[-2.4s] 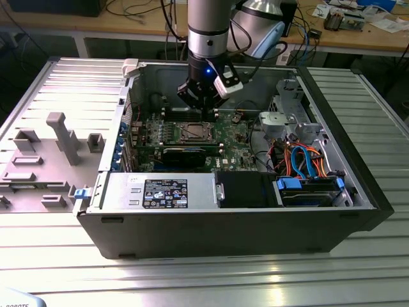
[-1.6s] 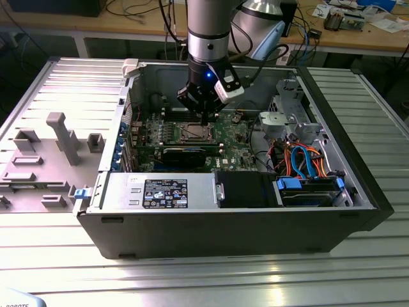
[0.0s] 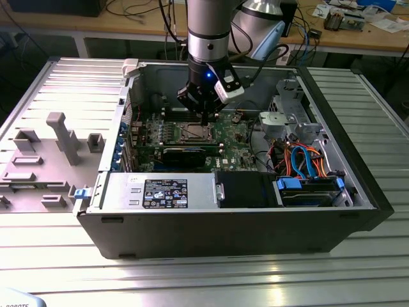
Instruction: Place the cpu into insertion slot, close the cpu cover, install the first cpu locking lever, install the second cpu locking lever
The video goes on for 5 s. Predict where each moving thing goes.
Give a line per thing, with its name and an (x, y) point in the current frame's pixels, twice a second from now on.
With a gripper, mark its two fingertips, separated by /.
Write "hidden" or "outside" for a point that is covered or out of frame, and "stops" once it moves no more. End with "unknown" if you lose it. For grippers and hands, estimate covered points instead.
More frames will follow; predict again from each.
gripper: (204, 124)/(204, 124) (204, 124)/(204, 124) (204, 124)/(204, 124) (204, 124)/(204, 124) (203, 126)/(203, 126) (203, 127)/(202, 127) (202, 129)/(202, 129) (197, 130)/(196, 130) stops

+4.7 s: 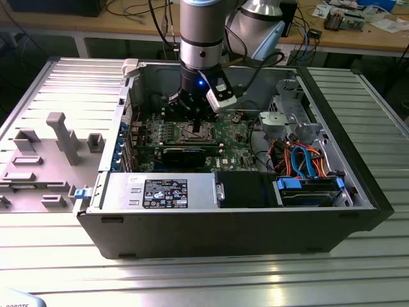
gripper: (196, 130)/(196, 130) (196, 130)/(196, 130) (195, 131)/(195, 131) (192, 131)/(192, 131) (192, 132)/(192, 132) (192, 132)/(192, 132) (192, 132)/(192, 132) (192, 133)/(192, 133) (190, 133)/(190, 133) (189, 135)/(189, 135) (188, 135)/(188, 135)

